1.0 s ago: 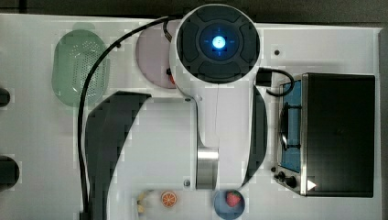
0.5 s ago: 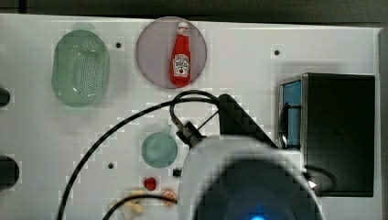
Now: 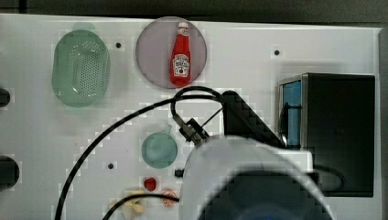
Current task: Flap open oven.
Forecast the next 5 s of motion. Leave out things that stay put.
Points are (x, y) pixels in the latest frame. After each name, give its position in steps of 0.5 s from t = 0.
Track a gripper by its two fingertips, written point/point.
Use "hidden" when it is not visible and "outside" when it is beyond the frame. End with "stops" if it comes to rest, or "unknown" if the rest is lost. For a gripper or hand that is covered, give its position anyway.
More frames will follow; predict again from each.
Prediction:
blue oven door with black handle: (291, 126) (291, 126) (291, 126) (291, 126) (291, 126) (291, 126) (291, 126) (291, 126) (289, 126) (276, 126) (261, 124)
gripper: (225, 164)/(204, 140) (223, 157)/(212, 146) (248, 148)/(238, 142) (283, 132)/(272, 129) (308, 133)/(298, 130) (302, 134)/(292, 132) (301, 130)/(292, 129) (301, 128)/(290, 128) (290, 127)/(280, 127) (269, 123)/(260, 124) (240, 130)/(234, 131)

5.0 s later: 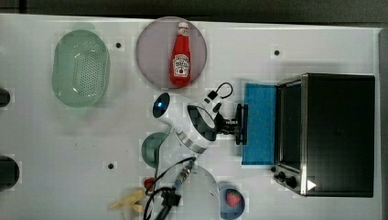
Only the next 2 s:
gripper: (239, 131)/(233, 132) (235, 132)/(228, 133) (215, 115)/(208, 111) (198, 93)/(191, 84) (204, 110)/(195, 100)

